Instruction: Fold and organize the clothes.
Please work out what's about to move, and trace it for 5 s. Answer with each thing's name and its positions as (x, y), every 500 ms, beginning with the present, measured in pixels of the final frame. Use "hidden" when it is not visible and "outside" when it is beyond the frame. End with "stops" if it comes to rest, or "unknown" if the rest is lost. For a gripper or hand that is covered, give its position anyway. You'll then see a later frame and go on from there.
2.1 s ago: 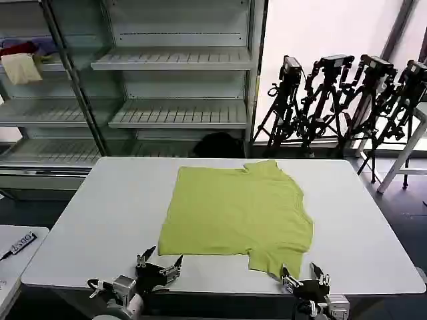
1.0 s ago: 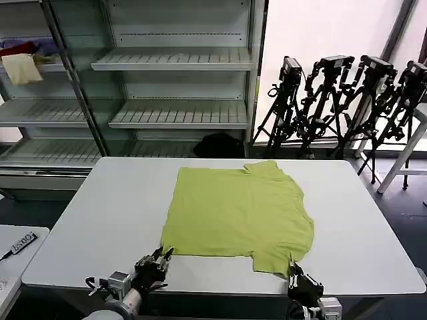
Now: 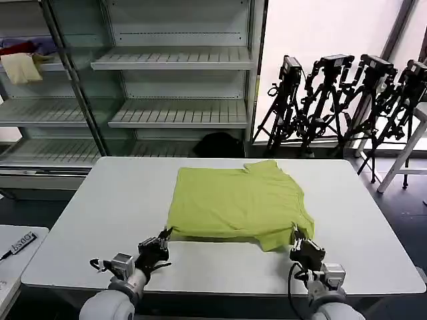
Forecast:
green T-shirt: (242, 205) (242, 200) (242, 199) (241, 198) (241, 198) (241, 198) (241, 198) (241, 198) (240, 199) (234, 206) (220, 218)
robot's left gripper: (169, 229) (173, 216) (174, 210) (172, 208) (171, 207) (173, 218) (172, 221) (174, 222) (172, 225) (163, 230) (137, 248)
robot's right gripper: (294, 220) (292, 210) (288, 206) (287, 202) (296, 205) (310, 219) (309, 224) (309, 224) (308, 224) (301, 235) (290, 248)

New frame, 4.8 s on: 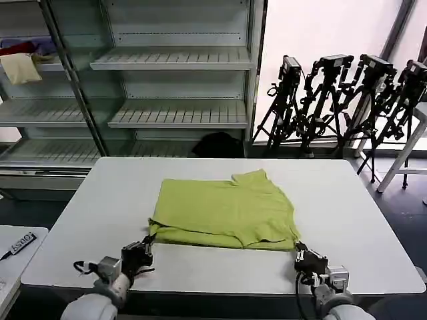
green T-shirt: (226, 213) (210, 224) (202, 229) stops
robot's left gripper: (148, 239) (125, 259) (111, 251) (110, 218) (139, 189) (149, 183) (141, 188) (141, 189) (143, 192) (146, 193) (144, 186)
robot's right gripper: (295, 244) (284, 254) (288, 246) (275, 209) (263, 181) (254, 179) (252, 182) (250, 183) (247, 185) (248, 184) (251, 180)

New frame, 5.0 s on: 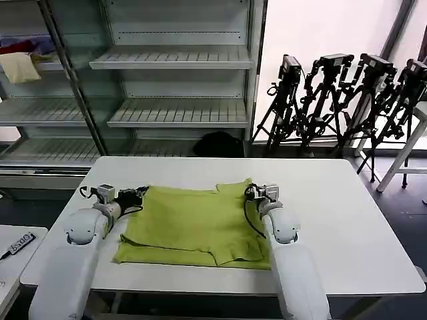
green T-shirt: (201, 226) (200, 227) (199, 235) (199, 241) (200, 243) (199, 243) (199, 242) (199, 242) (200, 242) (202, 242) (194, 241)
robot's left gripper: (144, 186) (140, 187) (133, 203) (132, 217) (132, 225) (127, 230) (128, 230) (125, 232) (129, 238) (133, 241) (123, 234)
robot's right gripper: (251, 180) (254, 184) (259, 207) (263, 225) (264, 233) (262, 231) (266, 229) (284, 198) (292, 186) (296, 182) (301, 184)

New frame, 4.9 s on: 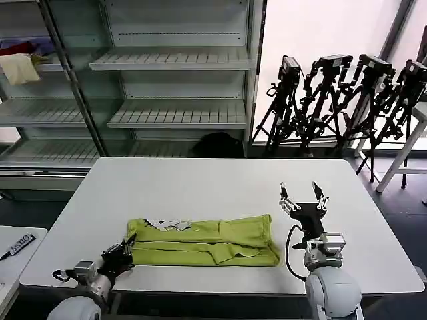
green T-shirt: (202, 242) (161, 237) (157, 235) (174, 237) (175, 239) (177, 240) (178, 240) (178, 240) (178, 240) (179, 240) (173, 238)
robot's left gripper: (131, 238) (76, 214) (124, 206) (184, 220) (202, 229) (213, 239) (219, 237) (164, 209) (139, 221) (146, 235) (150, 239)
robot's right gripper: (300, 184) (300, 187) (302, 193) (302, 194) (301, 196) (302, 196) (302, 198) (300, 196) stops

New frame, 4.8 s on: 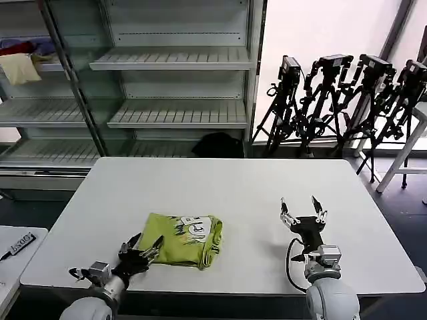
green T-shirt: (179, 240) (164, 234) (148, 228) (134, 223) (121, 217) (135, 215) (157, 215) (165, 216) stops
robot's left gripper: (149, 239) (152, 239) (136, 228) (64, 203) (85, 190) (161, 214) (185, 210) (194, 201) (175, 187) (121, 190) (110, 200)
robot's right gripper: (298, 198) (297, 198) (298, 199) (298, 200) (301, 206) (296, 209) (267, 216) (248, 221) (229, 219) (212, 213) (204, 213)

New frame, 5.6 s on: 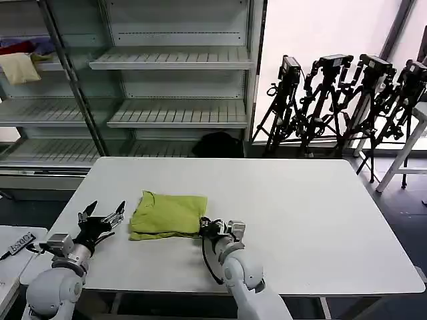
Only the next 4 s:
green T-shirt: (167, 216) (186, 216) (204, 215) (223, 215) stops
robot's left gripper: (108, 203) (109, 204) (117, 204) (118, 206) (119, 208) (125, 209) (133, 210) (130, 210) (123, 211)
robot's right gripper: (201, 216) (212, 211) (243, 213) (255, 210) (260, 210) (287, 206) (311, 204) (314, 202) (317, 203)

